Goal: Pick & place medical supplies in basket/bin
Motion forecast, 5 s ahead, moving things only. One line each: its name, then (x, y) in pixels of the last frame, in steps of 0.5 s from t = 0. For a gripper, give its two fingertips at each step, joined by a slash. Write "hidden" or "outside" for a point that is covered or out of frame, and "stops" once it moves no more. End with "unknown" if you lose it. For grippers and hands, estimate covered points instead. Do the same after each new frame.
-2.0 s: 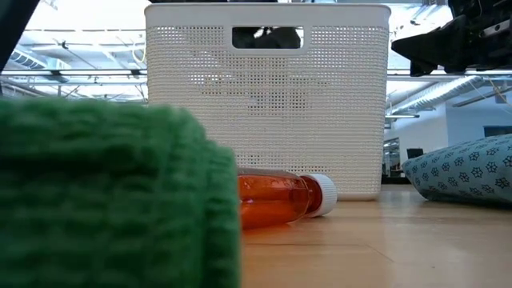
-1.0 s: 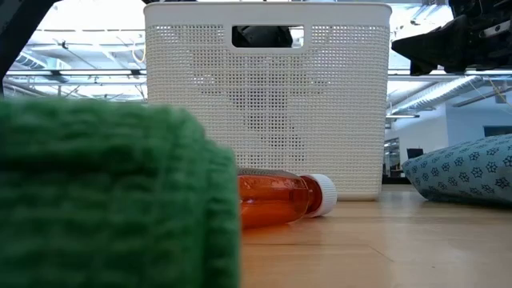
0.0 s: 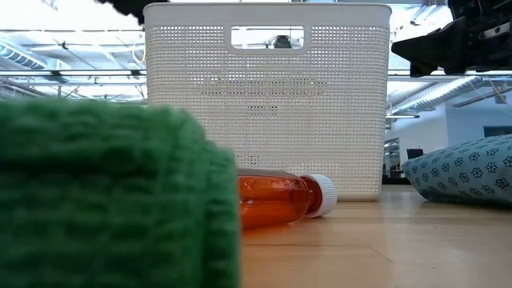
robot's left gripper: (179, 15)/(178, 15) (146, 59)/(146, 58) (138, 74)/(137, 74) (136, 84)/(135, 84) (136, 85)/(135, 84) (136, 85)/(135, 84) (135, 91)/(133, 90) stops
robot's right gripper: (388, 57)/(388, 57) (388, 57)/(388, 57) (388, 54)/(388, 54) outside outside (294, 29)/(269, 34) (295, 139)/(256, 128) (305, 234)/(265, 205) (301, 244)/(276, 225) (290, 163)/(271, 154) outside

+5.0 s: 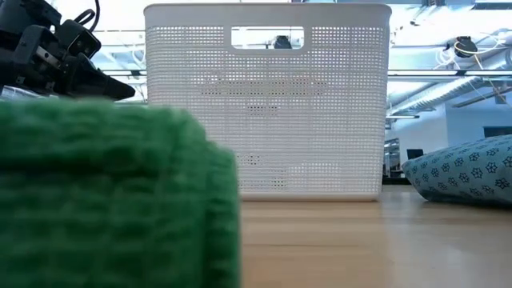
amber medicine bottle with white cap: hidden hidden hidden (382, 13) hidden (251, 79) (245, 131) (248, 140) hidden hidden hidden
robot's right gripper: outside outside (397, 14)/(388, 22) (387, 12)/(381, 21) (307, 8)/(307, 14) (264, 103)/(264, 103) (271, 156)/(268, 156) (279, 163)/(275, 163) (274, 160)/(269, 160) (276, 87)/(273, 89) outside

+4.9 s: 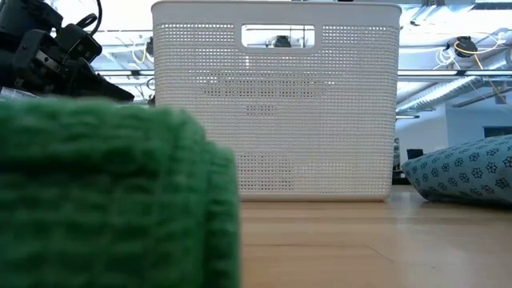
robot's left gripper: (133, 98)/(132, 97) (133, 98)/(132, 97) (133, 98)/(132, 97) (123, 91)/(121, 90) (90, 67)/(87, 64) outside outside (148, 25)/outside (142, 141)/outside (158, 182)/(19, 143) (129, 195)/(16, 180)
robot's right gripper: outside (373, 10)/(372, 10) (385, 36)/(385, 36) (387, 43)/(387, 43) (387, 43)/(387, 43) (386, 44)/(386, 44) (382, 48)/(382, 48) stops

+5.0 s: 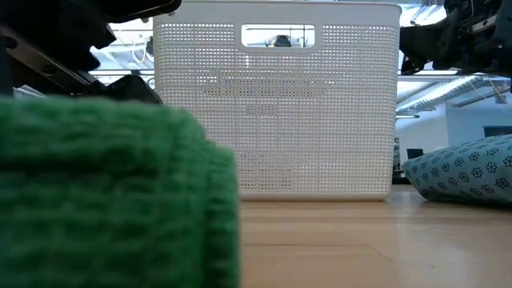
orange pill vial: hidden (124, 22) (125, 13) (126, 17) hidden hidden (312, 90) hidden hidden hidden hidden
robot's left gripper: (129, 195)/(16, 180) (135, 60)/outside outside (115, 30)/(114, 24) (120, 40)/(121, 31) outside (280, 69)/(285, 61) (295, 128)/(300, 118) (293, 154)/(297, 145) (294, 151)/(299, 138) (254, 34)/(254, 18)
robot's right gripper: (382, 44)/(382, 44) (382, 47)/(382, 47) (382, 47)/(382, 47) (381, 61)/(381, 61) (381, 60)/(381, 60) (386, 48)/(386, 48) (386, 46)/(386, 46) (386, 46)/(386, 46) (386, 46)/(386, 46) (386, 47)/(386, 47) (385, 52)/(385, 52)

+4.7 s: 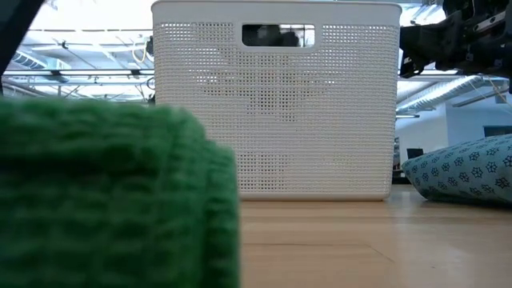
robot's left gripper: (294, 119)/(298, 102) (199, 12)/(197, 6) (152, 13)/(152, 13) (133, 66)/(133, 66) (124, 87)/(124, 87) (126, 84)/(126, 84) (126, 91)/(124, 90) stops
robot's right gripper: (386, 49)/(386, 49) (385, 51)/(385, 51) (386, 46)/(386, 46) (386, 46)/(386, 46) (386, 41)/(386, 41) outside outside outside outside outside outside

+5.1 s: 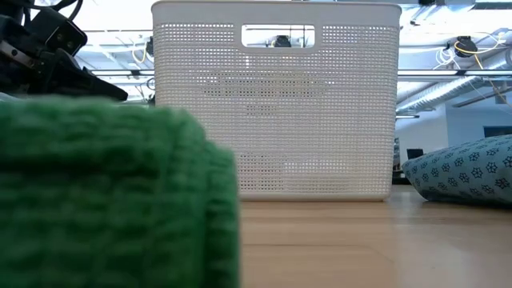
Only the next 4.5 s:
green woven bandage roll: (112, 197) (112, 197) (112, 197) (112, 197) (112, 197) (112, 197) (114, 196) (93, 115) hidden (96, 2)
robot's left gripper: (126, 93)/(123, 92) (108, 86)/(103, 83) outside outside (29, 61)/outside (43, 85)/outside outside outside outside outside
robot's right gripper: outside outside (417, 5)/(417, 5) stops

